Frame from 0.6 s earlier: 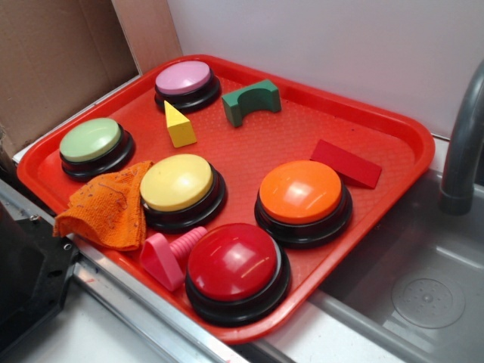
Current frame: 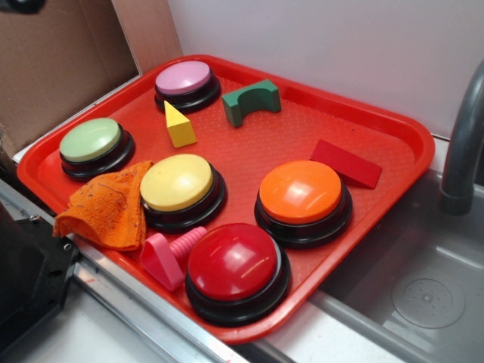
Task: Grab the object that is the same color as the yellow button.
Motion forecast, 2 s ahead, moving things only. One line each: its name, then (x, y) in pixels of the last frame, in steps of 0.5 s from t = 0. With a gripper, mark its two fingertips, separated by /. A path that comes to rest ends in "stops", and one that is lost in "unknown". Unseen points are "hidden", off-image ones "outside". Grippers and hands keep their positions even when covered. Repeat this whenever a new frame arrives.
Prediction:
robot's right gripper: outside/(31, 1) (60, 39)/(122, 28) (131, 82)/(187, 63) (153, 124)/(202, 106) (166, 137)/(208, 122)

